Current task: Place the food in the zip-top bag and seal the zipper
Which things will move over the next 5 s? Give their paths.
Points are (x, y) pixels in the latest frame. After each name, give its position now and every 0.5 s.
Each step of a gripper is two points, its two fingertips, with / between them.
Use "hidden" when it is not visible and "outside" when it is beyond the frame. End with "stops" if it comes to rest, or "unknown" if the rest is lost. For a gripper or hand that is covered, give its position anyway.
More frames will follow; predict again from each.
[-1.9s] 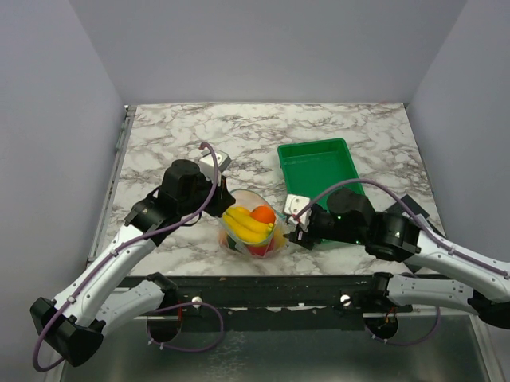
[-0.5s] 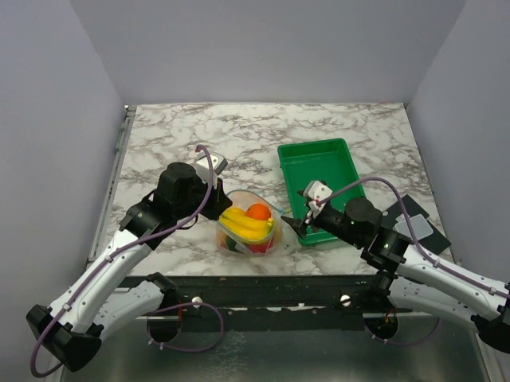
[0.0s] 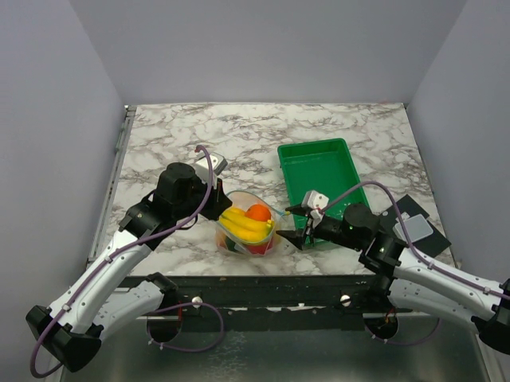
clear zip-top bag of toy food: (248, 224) (247, 225) (247, 226) (247, 226) (250, 228) (251, 231) (255, 235) (257, 238) stops
robot's left gripper: (233, 202)/(233, 202) (232, 202)/(233, 202) (232, 203)/(232, 203) (232, 203)/(232, 203) (226, 194)/(233, 198) (229, 179)/(242, 190) (254, 189)/(262, 207) (267, 204)/(272, 228) (278, 203)/(280, 228) (277, 219)/(277, 240) (272, 223)/(272, 235)
robot's right gripper: (276, 230)/(285, 210) (275, 225)/(277, 219) (278, 229)/(280, 223) (277, 225)/(277, 225) (276, 221)/(276, 221) (277, 227)/(277, 227) (277, 231)/(277, 231) stops

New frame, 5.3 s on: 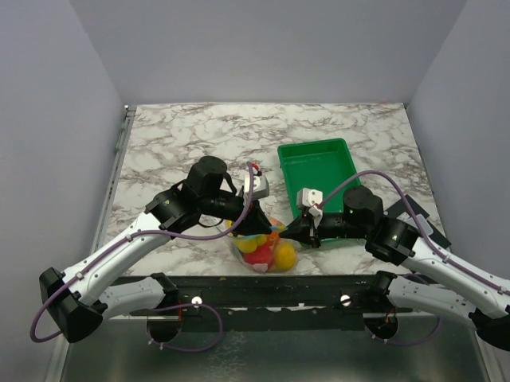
clear zip-top bag of toy food: (260, 241) (259, 240) (258, 240) (257, 240) (257, 241) (257, 242) (257, 243) (259, 243) (266, 242) (273, 242) (275, 239)
robot's left gripper: (273, 228)/(273, 231) (272, 228)/(272, 228) (270, 224)/(270, 225) (269, 225)/(269, 225) (268, 223)/(269, 227) (273, 215)/(275, 231) (276, 219)/(277, 231) (278, 228)/(278, 228) (281, 226)/(281, 226) (280, 223)/(280, 224) (273, 221)/(273, 221)
robot's right gripper: (279, 233)/(279, 233) (280, 231)/(280, 229) (279, 238)/(281, 225) (271, 232)/(272, 223) (270, 229)/(270, 229) (270, 232)/(270, 232) (269, 233)/(269, 233) (269, 234)/(269, 234) (281, 230)/(281, 230) (288, 224)/(288, 224) (293, 219)/(293, 219)

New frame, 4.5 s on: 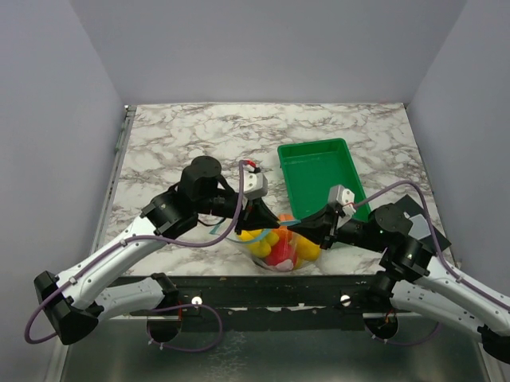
clear zip-top bag of toy food: (273, 242) (275, 239) (272, 238) (265, 236) (264, 237) (264, 239) (264, 241) (265, 243) (268, 245) (272, 246) (275, 246)
robot's left gripper: (280, 223)/(280, 223) (273, 221)/(273, 221) (270, 220)/(270, 220) (264, 219)/(264, 219) (268, 220)/(268, 220) (269, 224)/(269, 224) (268, 224)/(269, 227) (259, 212)/(263, 221) (251, 225)/(251, 225) (255, 237)/(256, 239) (262, 242)/(264, 245)
robot's right gripper: (289, 223)/(289, 223) (293, 219)/(293, 219) (288, 215)/(288, 215) (281, 215)/(281, 215) (280, 229)/(285, 208) (273, 235)/(274, 213) (272, 228)/(272, 228) (277, 233)/(277, 233) stops

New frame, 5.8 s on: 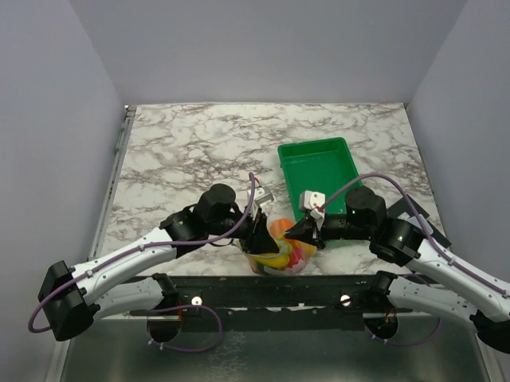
clear zip-top bag of toy food: (280, 247) (283, 249) (286, 252) (285, 251) (285, 248) (285, 247) (287, 246) (291, 243) (293, 241) (280, 239) (267, 237)
robot's left gripper: (277, 245)/(280, 249) (273, 236)/(276, 239) (271, 230)/(276, 235) (266, 244)/(269, 254) (271, 246)/(275, 264) (274, 232)/(280, 255) (277, 230)/(285, 252) (277, 223)/(289, 244) (277, 217)/(292, 235) (268, 203)/(287, 221) (257, 196)/(276, 217)
robot's right gripper: (285, 234)/(285, 234) (294, 232)/(294, 232) (293, 234)/(293, 234) (291, 233)/(291, 233) (289, 233)/(289, 233) (289, 231)/(289, 231) (287, 231)/(287, 231) (295, 227)/(295, 227) (301, 230)/(301, 230) (302, 230)/(302, 230) (296, 227)/(296, 227)

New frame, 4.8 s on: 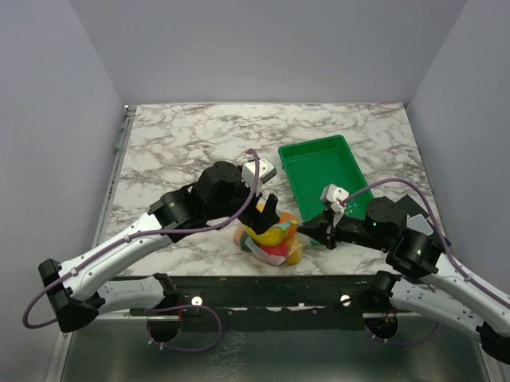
clear zip-top bag of toy food: (271, 237) (260, 236) (281, 242) (281, 248) (280, 254) (280, 257) (279, 255) (277, 251) (275, 247) (268, 247) (265, 250)
robot's left gripper: (259, 197)/(279, 218) (256, 196)/(274, 216) (265, 198)/(277, 208) (272, 200)/(283, 222) (284, 225)/(285, 240) (286, 236)/(286, 242) (285, 242)/(285, 243) (285, 235)/(285, 236) (280, 230)/(280, 230) (272, 229)/(273, 229) (262, 232)/(262, 232)
robot's right gripper: (298, 228)/(298, 228) (290, 229)/(290, 229) (287, 232)/(287, 232) (288, 238)/(288, 238) (288, 244)/(288, 244) (287, 244)/(287, 244) (287, 244)/(287, 244) (292, 239)/(292, 239) (293, 232)/(293, 232) (293, 230)/(293, 230) (299, 230)/(299, 230)

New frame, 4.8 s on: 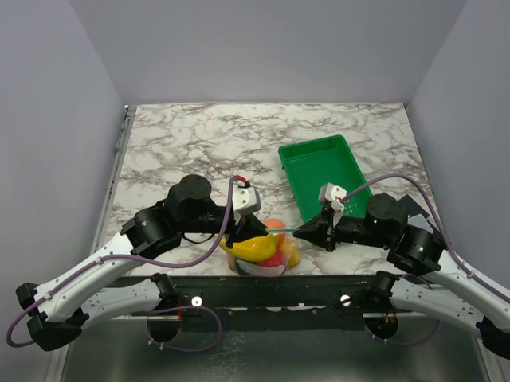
clear zip-top bag of toy food: (263, 248) (267, 251) (271, 246) (275, 241) (275, 237) (280, 237) (279, 239) stops
robot's left gripper: (268, 230)/(268, 231) (259, 232)/(259, 233) (246, 224)/(246, 225) (237, 221)/(237, 221) (231, 216)/(231, 216) (221, 203)/(234, 217) (237, 198)/(253, 223) (261, 216)/(268, 243) (265, 228)/(269, 243) (271, 238)/(271, 238) (264, 224)/(264, 224)
robot's right gripper: (295, 230)/(295, 230) (301, 229)/(301, 229) (305, 221)/(305, 221) (312, 213)/(312, 213) (313, 209)/(313, 209) (308, 213)/(308, 213) (297, 226)/(297, 226) (295, 229)/(295, 229) (296, 230)/(296, 230) (298, 231)/(298, 231) (306, 225)/(312, 215)

